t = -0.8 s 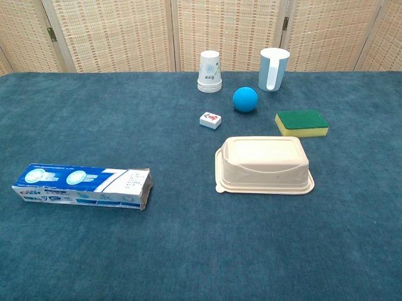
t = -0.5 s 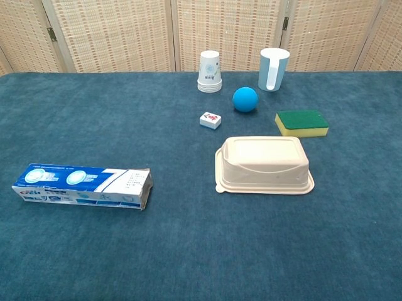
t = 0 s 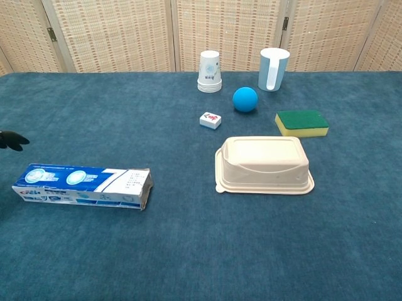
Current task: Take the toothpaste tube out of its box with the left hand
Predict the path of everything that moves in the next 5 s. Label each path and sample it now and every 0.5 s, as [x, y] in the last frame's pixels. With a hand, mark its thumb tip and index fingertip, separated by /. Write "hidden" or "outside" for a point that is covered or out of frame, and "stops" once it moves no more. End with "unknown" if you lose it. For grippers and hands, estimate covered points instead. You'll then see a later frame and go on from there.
blue and white toothpaste box: [83, 186] [83, 186] [83, 186] [81, 185] [63, 179] [42, 175] [26, 155] [18, 123] [15, 94] [11, 82] [14, 61]
blue and white toothpaste tube: hidden hidden hidden hidden hidden hidden hidden hidden hidden [31, 110] [39, 106]
left robot hand: [0, 191]/[29, 142] [22, 199]/[55, 151] [41, 203]/[74, 159] [44, 198]/[63, 167] [22, 190]/[40, 163] [5, 178]/[16, 153] outside outside outside outside outside

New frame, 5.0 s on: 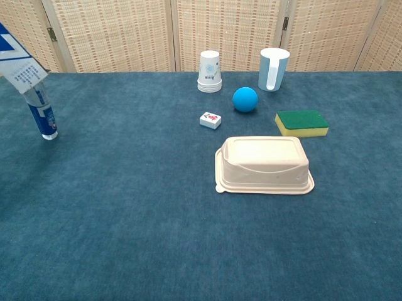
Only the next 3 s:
blue and white toothpaste box: [14, 61] [10, 67] [14, 114] [11, 125] [9, 135] [9, 138] [9, 138]
blue and white toothpaste tube: [39, 106] [104, 134] [102, 136] stops

